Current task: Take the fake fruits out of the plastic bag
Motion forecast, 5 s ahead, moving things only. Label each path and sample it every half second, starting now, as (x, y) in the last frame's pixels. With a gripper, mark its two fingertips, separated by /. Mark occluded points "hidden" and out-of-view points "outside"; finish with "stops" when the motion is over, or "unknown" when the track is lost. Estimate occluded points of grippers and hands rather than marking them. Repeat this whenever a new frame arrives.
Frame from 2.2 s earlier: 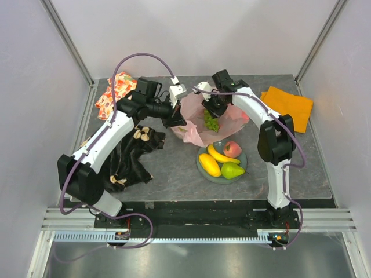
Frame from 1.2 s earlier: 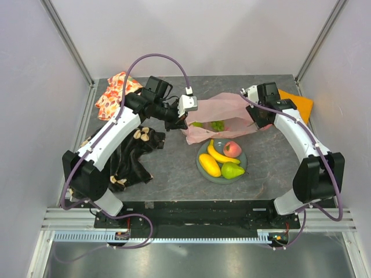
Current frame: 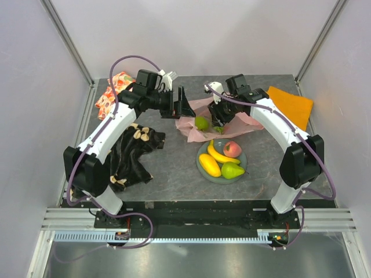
pink plastic bag: (219, 119) (219, 118) (236, 112) (252, 121) (253, 124) (251, 131) (239, 132) (234, 129) (236, 122) (240, 113) (238, 110)
green grape bunch: (218, 125) (217, 123) hidden (257, 128) (255, 130) (253, 134) (251, 133) (250, 132) hidden hidden hidden
green apple: (202, 123) (203, 123) hidden hidden hidden (241, 132) (233, 130) (233, 129) (233, 128) (232, 127) (224, 138)
robot's left gripper: (182, 117)/(195, 115) (185, 117)/(185, 117) (199, 87)/(199, 87) (201, 94)/(211, 101) (208, 103)/(218, 107) (217, 118)/(217, 118) (204, 128)/(204, 128) (207, 129)/(207, 129) (211, 119)/(211, 119) (218, 95)/(218, 95) (219, 80)/(224, 83)
robot's right gripper: (212, 125)/(218, 120) (221, 121)/(226, 116) (274, 121)/(282, 117) (260, 136)/(269, 130) (232, 125)/(239, 119) (227, 131)/(235, 126) (231, 135)/(245, 127) (225, 131)/(238, 124) (231, 119)/(244, 112) (228, 123)/(238, 110) (216, 144)/(221, 132)

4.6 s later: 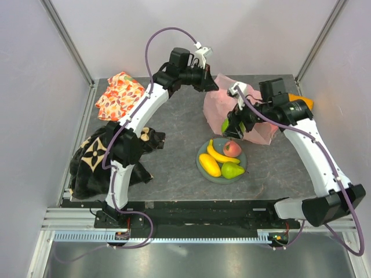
pink plastic bag: (241, 110) (238, 109) (239, 107) (239, 109) (239, 110) (238, 110) (239, 111) (239, 111) (236, 112) (232, 114) (238, 113)
green apple: (231, 127) (222, 139) (220, 141) stops
orange fruit: hidden hidden hidden hidden hidden hidden (229, 110) (229, 110) (230, 109) (229, 108) (230, 102)
robot's left gripper: (219, 89)/(219, 89) (217, 78)/(224, 82) (214, 74)/(222, 78) (214, 77)/(221, 80) (214, 77)/(221, 81) (206, 70)/(215, 73) (193, 80)/(203, 82) (197, 101)/(208, 100) (204, 109)/(204, 109) (206, 112)/(206, 112) (207, 107)/(207, 107)
robot's right gripper: (224, 134)/(231, 121) (216, 145)/(220, 133) (212, 145)/(217, 134) (212, 147)/(218, 136) (211, 148)/(219, 137) (212, 136)/(220, 122) (234, 131)/(243, 117) (229, 126)/(240, 118) (225, 117)/(240, 112) (224, 113)/(236, 109) (228, 107)/(238, 103)

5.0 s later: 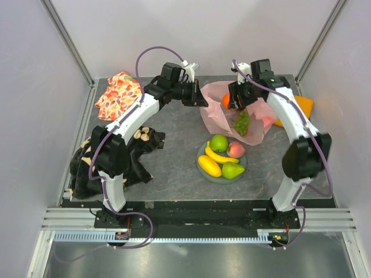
pink plastic bag: (239, 113) (239, 111) (239, 109) (239, 109) (240, 109) (239, 113) (235, 113) (231, 110) (230, 110) (231, 108) (231, 105)
green grape bunch: (242, 123) hidden hidden hidden hidden (241, 122) (241, 120) (239, 115) stops
orange fruit: (230, 101) (224, 124) (218, 147) (219, 155) stops
dark red round fruit: hidden hidden hidden hidden hidden hidden hidden (227, 102) (227, 101) (229, 98) (237, 101)
robot's left gripper: (208, 105)/(208, 105) (209, 101)/(209, 101) (209, 98)/(209, 98) (208, 98)/(208, 98) (208, 97)/(208, 97) (210, 104)/(210, 104) (214, 115)/(214, 115) (221, 121)/(221, 121) (222, 123)/(222, 123) (221, 124)/(221, 124) (222, 120)/(222, 120)
robot's right gripper: (229, 107)/(239, 103) (226, 150)/(230, 139) (222, 158)/(224, 148) (220, 158)/(222, 145) (222, 126)/(228, 109) (234, 121)/(242, 114) (228, 110)/(242, 103) (227, 108)/(241, 104) (223, 105)/(231, 102) (232, 108)/(232, 108) (242, 106)/(242, 106)

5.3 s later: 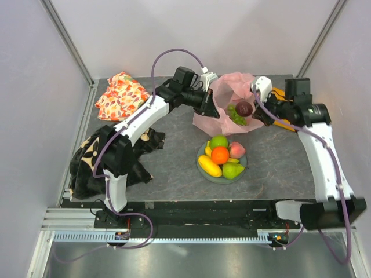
pink plastic bag: (230, 104) (235, 105) stops
dark red round fruit: (244, 109) (243, 155) (237, 157) (238, 158) (252, 163) (274, 175) (293, 175) hidden (300, 183) (300, 183) hidden
robot's left gripper: (219, 116)/(219, 116) (217, 110)/(217, 110) (215, 110)/(215, 110) (214, 110)/(214, 110) (214, 110)/(214, 110) (214, 110)/(214, 110) (213, 109)/(215, 111) (213, 109)/(215, 111) (213, 108)/(215, 109) (211, 106)/(213, 107) (210, 106)/(212, 107)
robot's right gripper: (253, 115)/(253, 115) (253, 157)/(253, 157) (247, 159)/(247, 159) (246, 165)/(246, 156) (244, 167)/(246, 154) (253, 166)/(258, 152) (280, 182)/(292, 169) (279, 173)/(294, 163) (295, 185)/(309, 172) (293, 194)/(306, 182) (287, 165)/(296, 157)

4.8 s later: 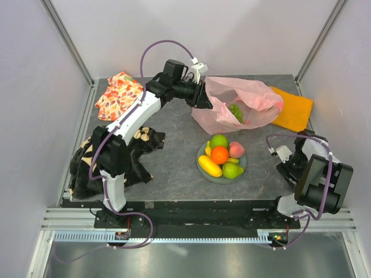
dark red round fruit: hidden (254, 146) (236, 144) (234, 150) (237, 156) (236, 156) (235, 155) (241, 157) (255, 146) (267, 134) (265, 128)
robot's left gripper: (211, 106)/(213, 107) (210, 105)/(212, 106) (205, 102)/(211, 106) (203, 101)/(209, 104) (202, 101)/(209, 104) (202, 101)/(209, 105) (203, 102)/(210, 106) (204, 102)/(211, 106) (204, 102)/(211, 106) (204, 97)/(212, 102) (202, 93)/(210, 99)
robot's right gripper: (293, 189)/(302, 181) (252, 154)/(256, 143) (228, 146)/(230, 136) (232, 156)/(234, 146) (236, 164)/(237, 153) (233, 163)/(235, 153) (230, 162)/(233, 152) (229, 164)/(232, 150) (231, 161)/(235, 147) (268, 146)/(282, 135) (264, 116)/(279, 110)

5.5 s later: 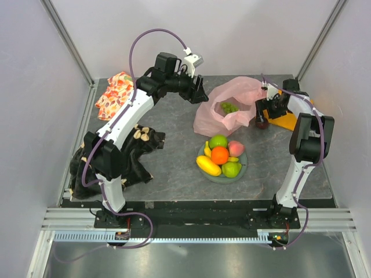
dark red round fruit: (262, 123) (259, 124) (257, 125) (257, 125) (258, 126) (260, 128) (243, 131) (224, 130) (210, 129) (204, 130) (198, 132)
robot's left gripper: (200, 93)/(208, 99) (200, 93)/(208, 99) (200, 95)/(208, 100) (202, 91)/(209, 96) (200, 96)/(208, 101) (200, 96)/(208, 101) (195, 97)/(203, 101) (194, 123)/(197, 124) (199, 132)/(200, 132) (201, 133)/(201, 133) (190, 136)/(190, 136)
robot's right gripper: (256, 122)/(270, 117) (254, 128)/(266, 125) (258, 128)/(264, 126) (250, 135)/(264, 132) (249, 125)/(263, 125) (254, 129)/(264, 127) (243, 144)/(251, 139) (217, 128)/(223, 120) (208, 132)/(213, 123) (205, 133)/(210, 123) (229, 116)/(241, 105)

